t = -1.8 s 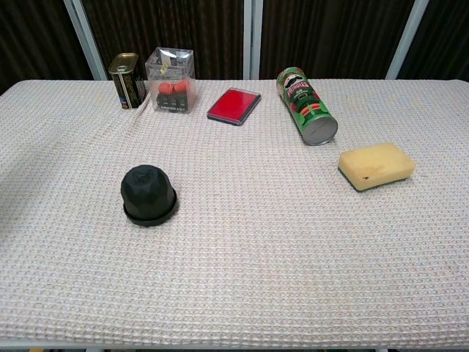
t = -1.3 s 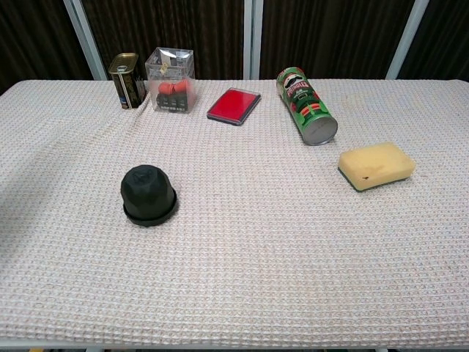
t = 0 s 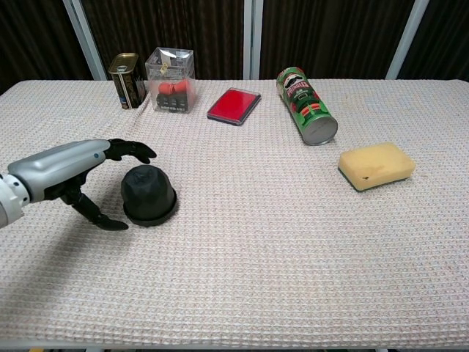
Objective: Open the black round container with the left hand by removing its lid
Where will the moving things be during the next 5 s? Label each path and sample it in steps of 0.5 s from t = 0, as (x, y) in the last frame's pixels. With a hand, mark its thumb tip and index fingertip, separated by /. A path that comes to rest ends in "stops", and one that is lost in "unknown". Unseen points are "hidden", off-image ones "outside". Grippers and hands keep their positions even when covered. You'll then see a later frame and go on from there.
black faceted dome lid: (147, 192) (147, 192) (147, 192) (147, 192) (146, 190) (140, 179) (122, 135) (94, 84) (69, 67) hidden (64, 106)
black round base with dice: (150, 204) (150, 204) (150, 204) (150, 204) (150, 202) (145, 190) (128, 146) (101, 94) (76, 78) hidden (71, 119)
left robot hand: (127, 227)/(155, 155) (143, 230)/(174, 162) (149, 229)/(182, 163) (149, 227)/(180, 163) (147, 225)/(177, 164) (142, 215)/(169, 162) (126, 175)/(151, 127) (101, 128)/(127, 79) (75, 113)/(105, 60) outside (68, 147)/(95, 99)

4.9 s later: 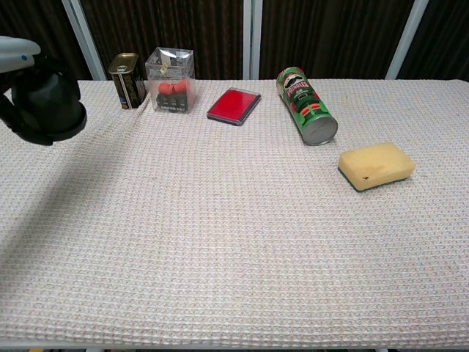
black faceted dome lid: (46, 102) (136, 123) (89, 93) (133, 94) (95, 111) (102, 97) (103, 105) (99, 99) (90, 122) (74, 133) (94, 154)
black round base with dice: (54, 114) (139, 136) (92, 103) (136, 104) (100, 123) (106, 108) (108, 118) (104, 112) (96, 135) (80, 145) (99, 165)
left robot hand: (52, 143)/(78, 95) (133, 165)/(163, 116) (89, 133)/(117, 81) (130, 138)/(165, 85) (96, 150)/(122, 102) (101, 137)/(130, 87) (104, 145)/(132, 97) (99, 141)/(129, 93) (90, 163)/(121, 116) (77, 169)/(101, 126) (95, 186)/(118, 145)

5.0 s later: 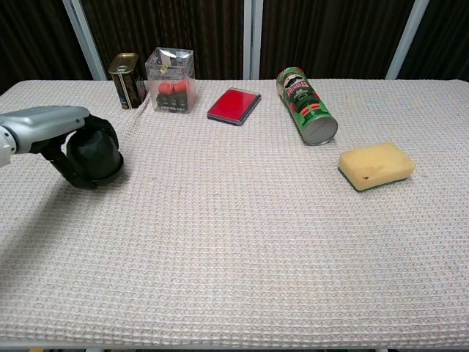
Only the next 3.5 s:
black faceted dome lid: (93, 153) (101, 158) (101, 158) (101, 154) (76, 128) (60, 128) (61, 142) (62, 144)
black round base with dice: (98, 164) (106, 169) stops
left robot hand: (95, 186)/(117, 146) (97, 184)/(124, 139) (93, 181)/(119, 135) (94, 169)/(117, 130) (69, 143)/(91, 105) (51, 135)/(71, 92) (33, 123)/(49, 68) outside

